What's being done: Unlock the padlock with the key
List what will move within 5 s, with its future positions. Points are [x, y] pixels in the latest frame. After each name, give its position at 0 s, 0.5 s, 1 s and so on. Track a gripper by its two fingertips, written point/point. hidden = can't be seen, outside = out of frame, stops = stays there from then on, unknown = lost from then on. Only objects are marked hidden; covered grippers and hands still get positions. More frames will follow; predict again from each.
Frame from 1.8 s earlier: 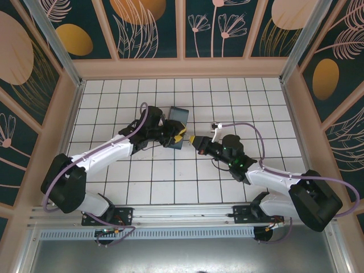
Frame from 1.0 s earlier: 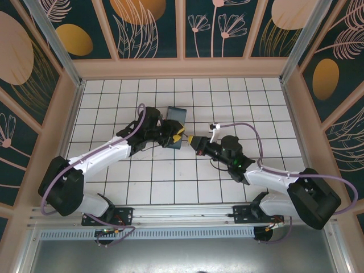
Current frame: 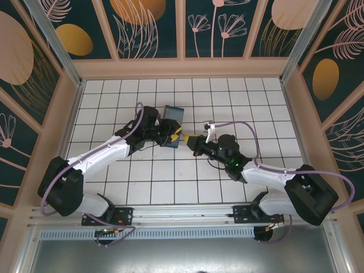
Starry Night tin box: [172, 126] [172, 129] [169, 123] [169, 123] [168, 125] [165, 127] [163, 130] stops
small black padlock: [177, 132] [178, 134] [174, 134] hidden hidden hidden [164, 148] hidden hidden hidden hidden
silver keys on a ring: [184, 136] [187, 168] [188, 175] [188, 175] [188, 175] [188, 175] [188, 175] [188, 175] [188, 177] [192, 165] [195, 155]
robot's left gripper: [179, 134]/[182, 129] [180, 135]/[183, 130] [176, 132]/[180, 128] [166, 135]/[171, 134] [163, 148]/[168, 148] [162, 152]/[173, 150] [180, 170]/[190, 172] [183, 172]/[188, 173] [187, 172]/[187, 172] [186, 158]/[186, 158] [193, 151]/[193, 151]
robot's right gripper: [185, 137]/[185, 137] [180, 132]/[180, 132] [202, 149]/[203, 149] [203, 147]/[204, 147] [203, 146]/[204, 147] [203, 156]/[203, 157] [211, 156]/[212, 156] [212, 154]/[213, 154] [211, 156]/[212, 156] [207, 157]/[208, 158] [195, 156]/[199, 155]

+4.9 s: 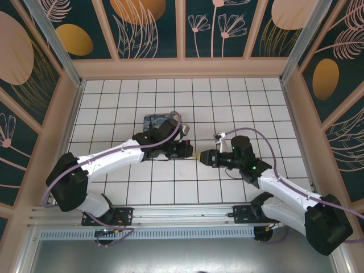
silver keys on a ring: [195, 156] [196, 152] [198, 149] [197, 149] [196, 149] [195, 149] [195, 150] [194, 152] [196, 140] [197, 133] [196, 131]
robot's left gripper: [192, 152]/[192, 152] [197, 147]/[197, 147] [199, 143]/[199, 143] [197, 145]/[197, 145] [197, 145]/[197, 145] [196, 145]/[197, 145] [196, 146]/[196, 146] [191, 145]/[199, 142] [181, 133]/[186, 128] [190, 134]/[192, 130] [189, 135]/[191, 132]
robot's right gripper: [197, 156]/[200, 156] [194, 155]/[197, 153] [195, 153]/[196, 152] [198, 150]/[203, 147] [193, 152]/[197, 148] [194, 149]/[195, 148] [194, 150]/[195, 149] [194, 153]/[194, 152] [197, 140]/[197, 140] [201, 129]/[201, 129] [201, 129]/[201, 129]

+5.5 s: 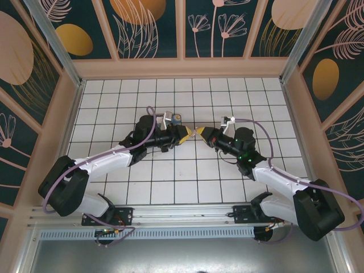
silver keys on a ring: [194, 133] [193, 133] [195, 138] [198, 143] [200, 148] [201, 151] [200, 150] [200, 154] [197, 154] [197, 148] [190, 148]
robot's left gripper: [190, 134]/[191, 132] [191, 132]/[191, 131] [190, 134]/[190, 134] [196, 143]/[196, 144] [197, 146]/[197, 146] [198, 146]/[198, 146] [197, 147]/[197, 148] [197, 149]/[197, 149] [179, 134]/[185, 133] [160, 149]/[168, 145] [186, 139]/[190, 135]
robot's right gripper: [198, 131]/[198, 131] [196, 130]/[196, 130] [198, 132]/[199, 135] [203, 129]/[206, 130] [200, 140]/[201, 139] [200, 145]/[201, 144] [200, 147]/[200, 147] [199, 149]/[199, 149] [199, 150]/[199, 150] [199, 145]/[199, 145] [192, 145]/[192, 145]

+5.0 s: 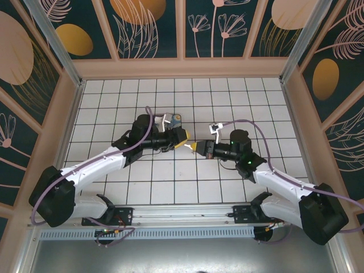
robot's left gripper: [186, 139]/[190, 136] [186, 138]/[189, 136] [184, 139]/[187, 138] [185, 139]/[186, 138] [186, 138]/[186, 138] [182, 143]/[182, 143] [182, 140]/[182, 140] [183, 139]/[183, 139] [183, 140]/[184, 139] [184, 139]/[184, 138] [182, 139]/[185, 134]
robot's right gripper: [192, 145]/[192, 145] [191, 143]/[191, 143] [193, 140]/[193, 140] [191, 138]/[191, 138] [191, 137]/[191, 137] [193, 139]/[198, 135] [185, 149]/[191, 141] [186, 145]/[190, 140] [186, 141]/[190, 137] [187, 141]/[188, 139] [188, 141]/[188, 141]

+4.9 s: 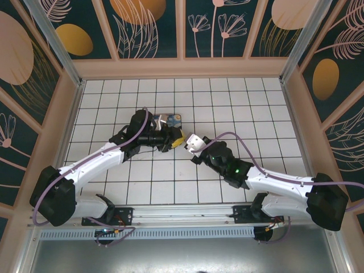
silver keys on a ring: [185, 143] [186, 147] [186, 150] [186, 154] [185, 151] [184, 149] [184, 150] [184, 147] [184, 144] [184, 140] [184, 137]
robot's left gripper: [183, 139]/[185, 136] [176, 128]/[181, 127] [179, 134]/[183, 137] [179, 139]/[183, 142] [181, 141]/[183, 143] [182, 140]/[183, 142] [182, 142]/[182, 143] [182, 139]/[182, 139] [181, 135]/[181, 135] [181, 132]/[181, 132] [180, 130]/[180, 130]
robot's right gripper: [187, 140]/[187, 140] [192, 144]/[192, 144] [188, 150]/[188, 150] [187, 147]/[187, 147] [185, 146]/[185, 146] [184, 146]/[184, 146] [184, 146]/[184, 146] [185, 145]/[185, 144] [186, 139]/[187, 138] [185, 136]/[186, 135] [186, 135]/[186, 135]

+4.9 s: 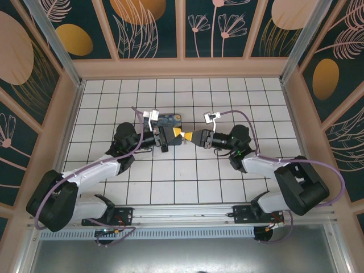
silver keys on a ring: [184, 138] [184, 137] [184, 136] [184, 135] [183, 135] [183, 135] [190, 138] [196, 143] [197, 145] [197, 146] [198, 149]
robot's left gripper: [180, 130]/[180, 130] [180, 129]/[180, 129] [180, 129]/[181, 129] [181, 129]/[181, 129] [181, 130]/[181, 130] [180, 130]/[181, 130] [164, 129]/[172, 127] [154, 156]/[168, 153] [159, 150]/[171, 147] [161, 150]/[172, 149] [162, 150]/[170, 148]
robot's right gripper: [185, 135]/[185, 135] [189, 132]/[189, 132] [186, 134]/[186, 134] [184, 135]/[184, 134] [184, 133]/[184, 133] [184, 133]/[184, 133] [194, 138]/[194, 138] [200, 144]/[200, 144] [201, 146]/[201, 146] stops

